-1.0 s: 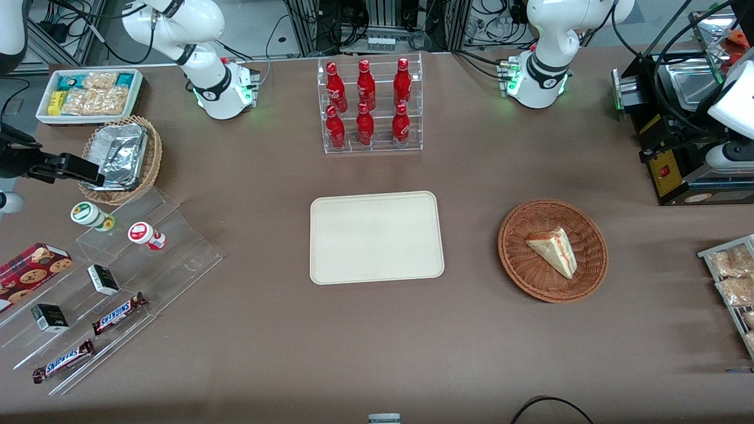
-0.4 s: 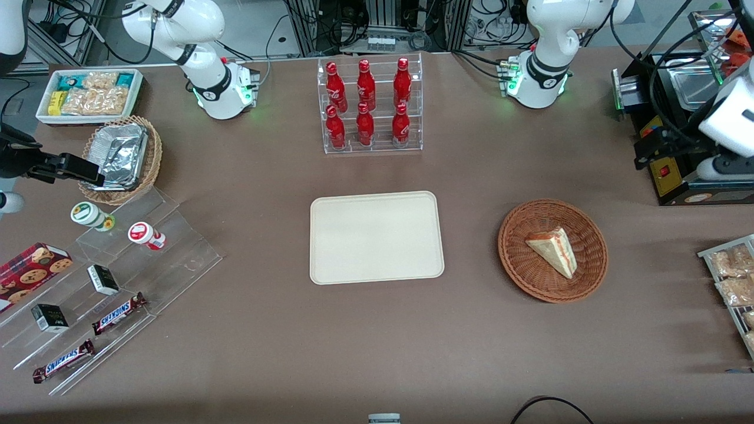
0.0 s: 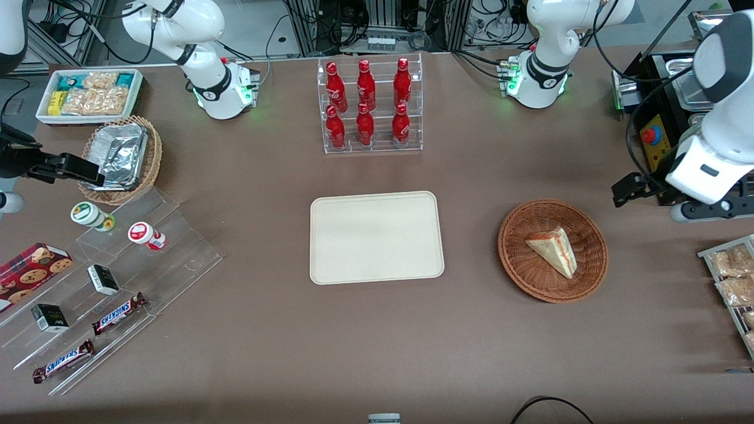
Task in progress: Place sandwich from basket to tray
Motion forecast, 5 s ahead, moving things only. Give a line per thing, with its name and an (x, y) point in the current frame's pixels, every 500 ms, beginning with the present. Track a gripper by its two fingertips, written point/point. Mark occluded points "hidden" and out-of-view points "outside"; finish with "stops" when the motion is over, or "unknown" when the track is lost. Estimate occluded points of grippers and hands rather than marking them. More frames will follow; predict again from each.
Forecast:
triangular sandwich: (555, 251) (555, 251) (555, 251) (555, 251) (555, 251) (555, 251) (532, 246) (508, 241) (464, 237) (399, 237) (375, 239)
gripper: (618, 203)/(663, 198) (595, 225)/(633, 215) (573, 243)/(602, 226) (551, 248)/(577, 231) (544, 249)/(569, 232) (547, 248)/(563, 236) (561, 241)/(568, 236) (554, 231)/(560, 229) (457, 216)/(463, 214) (391, 216)/(397, 215) (372, 223)/(377, 223)

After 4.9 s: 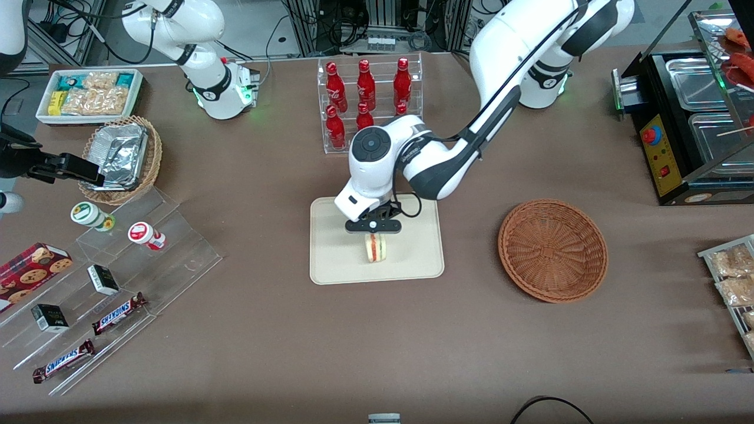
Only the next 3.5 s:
gripper: (372, 222)/(377, 222) (371, 221)/(375, 221) (361, 220)/(382, 221) (356, 222)/(392, 220) (433, 215)/(474, 201) (500, 193)/(544, 182) (575, 168)/(623, 162) (619, 170)/(666, 164)

